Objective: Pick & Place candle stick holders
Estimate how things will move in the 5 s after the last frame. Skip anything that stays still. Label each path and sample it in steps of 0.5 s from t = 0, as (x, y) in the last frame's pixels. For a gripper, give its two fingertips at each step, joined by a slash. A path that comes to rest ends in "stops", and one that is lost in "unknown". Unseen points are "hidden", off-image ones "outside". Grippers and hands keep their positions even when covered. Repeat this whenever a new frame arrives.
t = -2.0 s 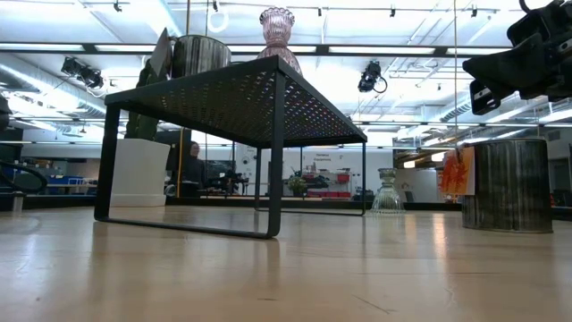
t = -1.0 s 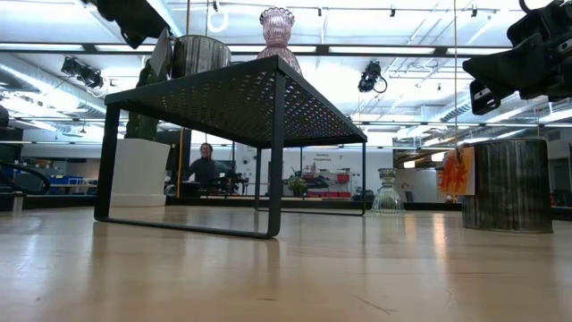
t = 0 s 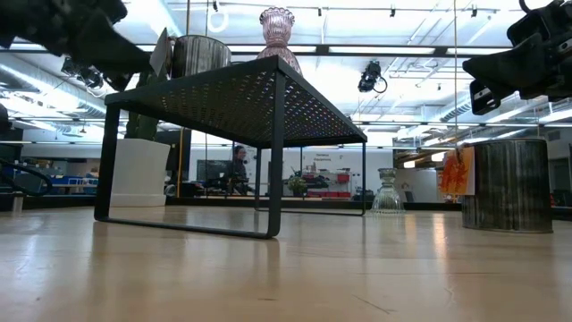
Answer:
robot's left gripper: (155, 67)/(151, 61) (154, 66)/(150, 61) (154, 68)/(154, 68) (149, 72)/(149, 72) (140, 72)/(140, 72) (142, 78)/(142, 78) (150, 82)/(148, 81) (154, 79)/(152, 79) (154, 79)/(152, 79) (144, 83)/(141, 81) (136, 74)/(133, 72)

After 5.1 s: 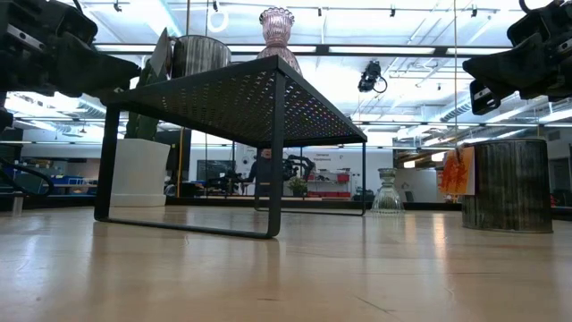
robot's right gripper: (466, 64)/(465, 65) (466, 64)/(465, 65) (466, 64)/(465, 65) (466, 64)/(465, 65) (462, 61)/(461, 62) (457, 37)/(457, 37) outside outside outside outside outside

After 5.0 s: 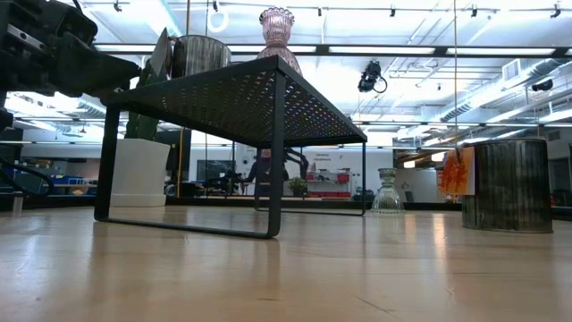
robot's right gripper: outside outside outside (416, 14)/(412, 24) (449, 17)/(436, 41) (481, 12)/(455, 50) (504, 15)/(466, 62) (502, 19)/(464, 67) (499, 29)/(465, 77) (519, 29)/(465, 73) (519, 68)/(457, 97)

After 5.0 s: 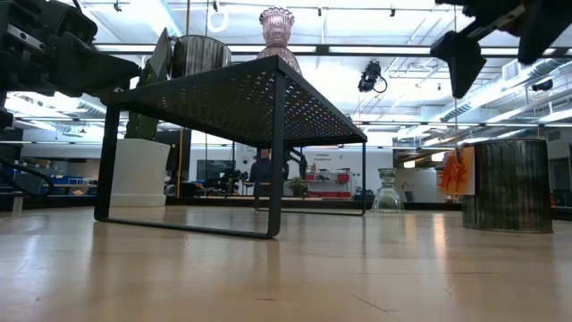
robot's right gripper: (519, 68)/(457, 97) (508, 79)/(447, 106) (502, 83)/(449, 108) (491, 94)/(450, 113) (497, 95)/(449, 110) (487, 94)/(455, 112) (496, 93)/(461, 113) (516, 121)/(463, 131) (528, 149)/(469, 152) (537, 167)/(475, 168) (534, 171)/(472, 172)

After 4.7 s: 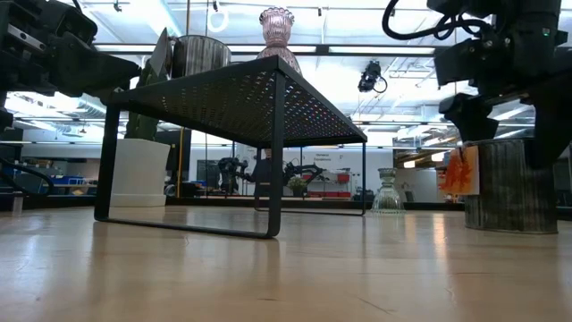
ribbed metal candle holder with orange tag: (510, 186) (510, 186) (510, 186) (508, 180) (502, 163) (471, 115) (453, 77) (447, 57) (443, 42) (427, 29) (395, 21)
robot's right gripper: (535, 171)/(473, 172) (533, 171)/(472, 172) (529, 170)/(473, 171) (532, 169)/(474, 171) (526, 155)/(472, 161) (485, 96)/(449, 114) (461, 53)/(432, 78) (452, 17)/(430, 50) (450, 1)/(429, 38) (440, 2)/(423, 39) outside/(392, 25)

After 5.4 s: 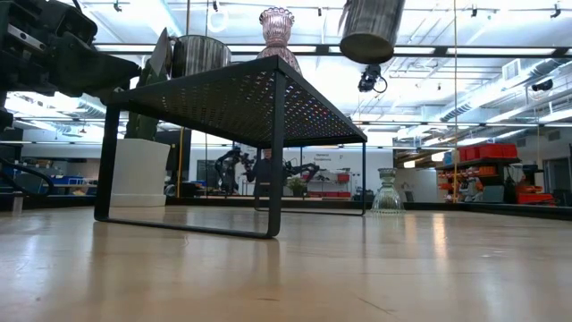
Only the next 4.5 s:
ribbed metal candle holder with orange tag: (372, 21) (360, 52) (349, 63) (340, 74) (330, 84) (321, 94) (322, 96) stops
robot's right gripper: outside/(372, 27) (357, 32)/(359, 53) (348, 46)/(347, 63) (333, 60)/(325, 73) (324, 80)/(317, 88) (322, 83)/(315, 89) (323, 83)/(316, 91) (324, 86)/(316, 94) stops

